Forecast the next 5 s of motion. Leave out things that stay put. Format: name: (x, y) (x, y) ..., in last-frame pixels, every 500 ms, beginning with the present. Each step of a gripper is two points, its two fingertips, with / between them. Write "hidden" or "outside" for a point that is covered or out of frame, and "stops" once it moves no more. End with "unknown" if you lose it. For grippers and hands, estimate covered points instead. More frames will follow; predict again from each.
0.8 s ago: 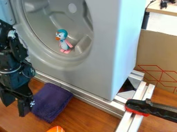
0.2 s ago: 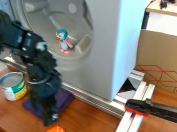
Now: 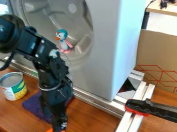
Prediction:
orange salmon sushi toy: (55, 131) (55, 131) (55, 131) (55, 131) (54, 130) (57, 129) (76, 130) hidden hidden hidden hidden
black robot gripper: (47, 117)/(57, 131) (49, 127)/(62, 131) (48, 131)/(61, 131) (48, 131)/(58, 131) (49, 130)/(58, 131) (55, 128)/(64, 131) (73, 129)/(84, 131) outside outside outside outside

